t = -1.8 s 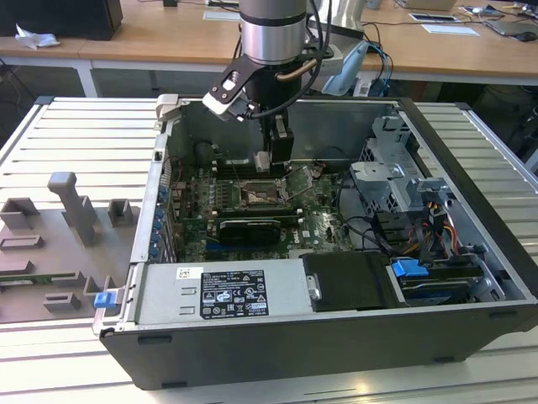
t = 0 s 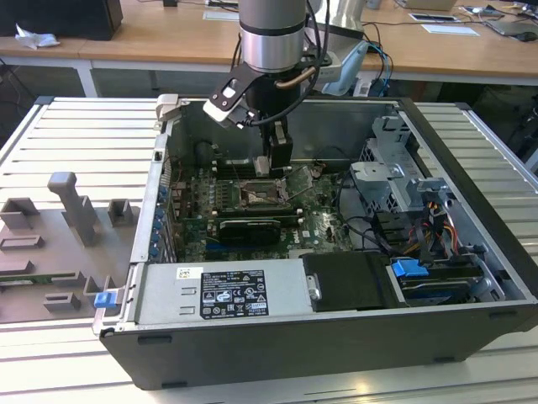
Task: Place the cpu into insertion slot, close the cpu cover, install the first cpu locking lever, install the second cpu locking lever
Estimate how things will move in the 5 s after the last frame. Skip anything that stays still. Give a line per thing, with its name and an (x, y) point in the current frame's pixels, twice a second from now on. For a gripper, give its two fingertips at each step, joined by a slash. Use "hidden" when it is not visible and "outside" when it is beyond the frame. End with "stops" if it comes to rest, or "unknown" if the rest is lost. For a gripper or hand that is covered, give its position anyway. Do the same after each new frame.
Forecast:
silver CPU chip: (268, 174) (268, 175) (268, 175) (268, 176) (267, 177) (267, 181) (266, 185) (266, 186) (266, 188) stops
gripper: (276, 179)/(271, 161) (276, 180)/(271, 161) (276, 181)/(271, 162) (276, 181)/(271, 163) (276, 183)/(270, 165) (275, 185)/(270, 167) (274, 191)/(271, 172) (273, 192)/(272, 173) (273, 194)/(271, 176) stops

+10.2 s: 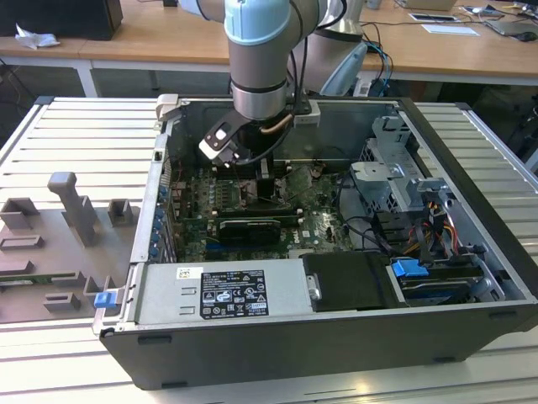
gripper: (265, 204)/(263, 186) (265, 205)/(263, 187) (265, 205)/(263, 188) (265, 206)/(263, 188) (265, 206)/(263, 188) (266, 208)/(263, 185) (266, 206)/(263, 183) (266, 203)/(263, 180) (266, 198)/(264, 183) (265, 194)/(264, 186) (265, 189)/(265, 189)

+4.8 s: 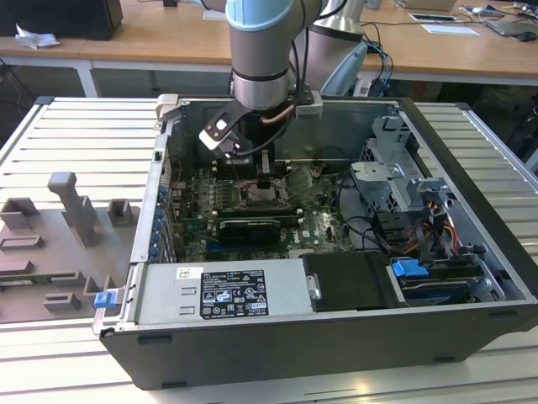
gripper: (265, 190)/(265, 189) (265, 189)/(265, 189) (265, 188)/(265, 188) (265, 188)/(265, 188) (268, 188)/(268, 187) (269, 187)/(269, 187) (270, 177)/(270, 177) (272, 177)/(272, 177) (281, 177)/(281, 177) (283, 176)/(283, 175) (295, 174)/(295, 174)

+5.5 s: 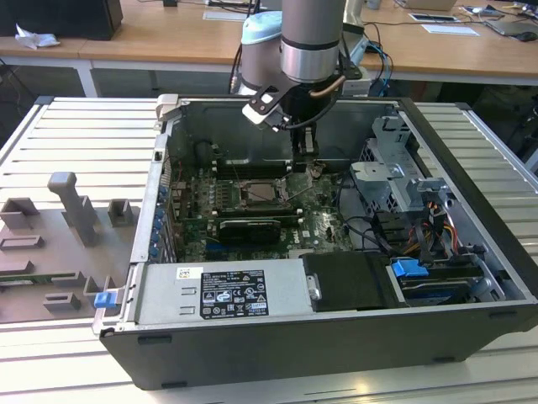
gripper: (300, 172)/(300, 172) (301, 170)/(301, 170) (304, 170)/(304, 170) (307, 170)/(307, 170) (313, 170)/(313, 170) (317, 172)/(317, 171) (320, 173)/(320, 172) (321, 174)/(321, 174) (322, 176)/(322, 176) (321, 179)/(321, 178) (318, 179)/(318, 178)

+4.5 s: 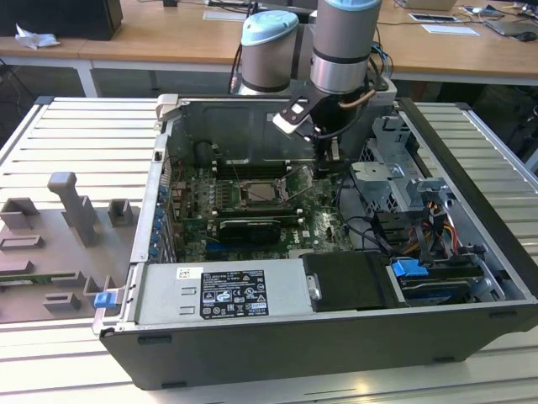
metal CPU socket cover: (296, 183) (295, 183) (293, 182) (291, 180) (289, 179) (288, 179) (285, 178) (282, 178) (272, 183) (263, 190) (262, 192)
gripper: (321, 179)/(321, 178) (318, 179)/(318, 178) (316, 178)/(316, 177) (310, 178)/(310, 177) (307, 178)/(307, 177) (304, 178)/(304, 178) (301, 178)/(300, 178) (295, 178)/(294, 178) (290, 178)/(290, 178) (285, 178)/(285, 178) (280, 179)/(280, 179)

